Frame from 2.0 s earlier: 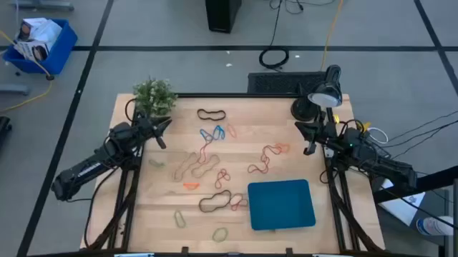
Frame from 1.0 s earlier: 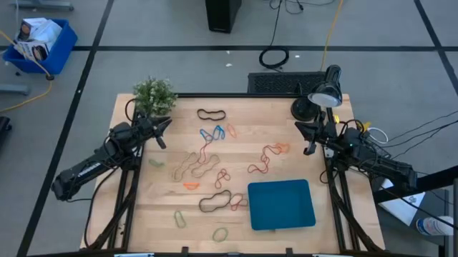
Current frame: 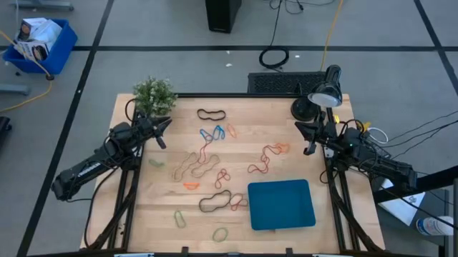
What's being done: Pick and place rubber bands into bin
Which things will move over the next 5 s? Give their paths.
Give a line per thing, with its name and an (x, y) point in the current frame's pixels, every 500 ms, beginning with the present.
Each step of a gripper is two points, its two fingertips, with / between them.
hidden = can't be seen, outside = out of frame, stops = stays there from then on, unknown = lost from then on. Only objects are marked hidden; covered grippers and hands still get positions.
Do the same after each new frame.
robot's right gripper: (293, 125)/(293, 124) (293, 124)/(293, 124) (293, 125)/(293, 124) (292, 126)/(293, 124) (291, 128)/(292, 122) (271, 129)/(273, 122) (274, 133)/(277, 128) (283, 138)/(288, 134) (288, 146)/(292, 142) (286, 147)/(290, 144) (285, 147)/(287, 146)

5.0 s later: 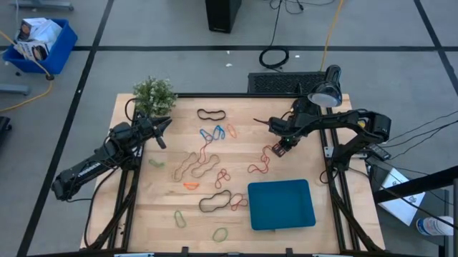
orange rubber band: (283, 148) (283, 148) (282, 147) (279, 144) (272, 147) (267, 170) (276, 184) (286, 198) (287, 198) stops
robot's right gripper: (285, 147)/(287, 146) (286, 147)/(286, 147) (286, 146)/(286, 146) (282, 137)/(282, 137) (265, 145)/(265, 145) (265, 169)/(265, 169) (275, 177)/(275, 177) (287, 191)/(287, 191) (290, 193)/(290, 193) stops

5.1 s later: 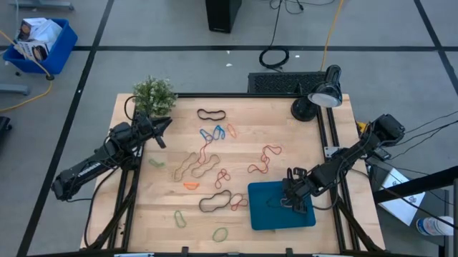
robot's right gripper: (292, 197)/(292, 194) (287, 198)/(287, 192) (273, 171)/(275, 166) (262, 140)/(265, 136) (262, 133)/(264, 129) (271, 136)/(275, 134) (278, 144)/(282, 142) (278, 148)/(282, 145) (278, 149)/(281, 146) (280, 147)/(280, 147) (279, 141)/(279, 141)

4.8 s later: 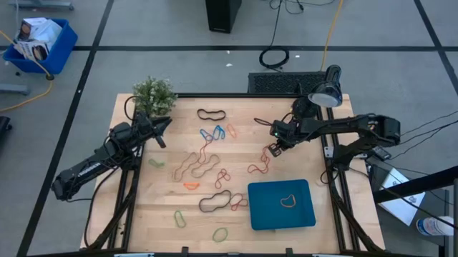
red rubber band: (270, 152) (269, 136) (268, 132) (268, 149) (271, 169) (274, 189) (275, 193) stops
robot's right gripper: (280, 145)/(280, 145) (276, 133)/(276, 133) (272, 127)/(272, 127) (275, 152)/(275, 152) (279, 179)/(279, 179) (279, 194)/(279, 194) (278, 195)/(278, 195) (281, 190)/(281, 190) (281, 191)/(281, 191) (280, 192)/(281, 190) (279, 197)/(280, 192)

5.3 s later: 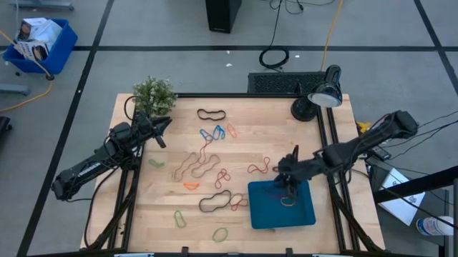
red rubber band: (260, 166) (260, 166) (260, 166) (260, 166) (260, 166) (260, 166) (260, 166) (260, 166) (259, 165) (260, 156) (272, 160)
robot's right gripper: (274, 186)/(274, 181) (266, 165)/(267, 159) (267, 158)/(268, 153) (267, 160)/(267, 155) (267, 158)/(268, 154) (269, 160)/(270, 155) (267, 160)/(268, 157) (269, 160)/(269, 159) (268, 155)/(268, 155) (266, 146)/(266, 146) (272, 148)/(272, 148)

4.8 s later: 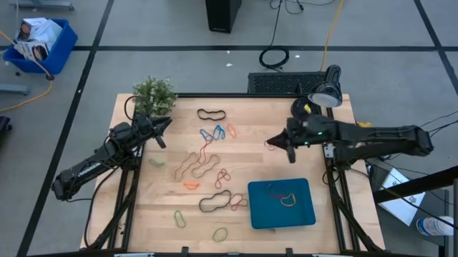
red rubber band: (270, 146) (275, 183) (272, 195) (274, 197) (276, 196) hidden hidden hidden (275, 196) stops
robot's right gripper: (267, 142)/(267, 142) (276, 173)/(276, 173) (275, 189)/(275, 189) (275, 193)/(275, 193) (276, 194)/(276, 194) (282, 196)/(282, 196) (281, 198)/(281, 196) (279, 202)/(279, 194) (267, 186)/(268, 179) (244, 171)/(245, 162) (235, 169)/(235, 159)

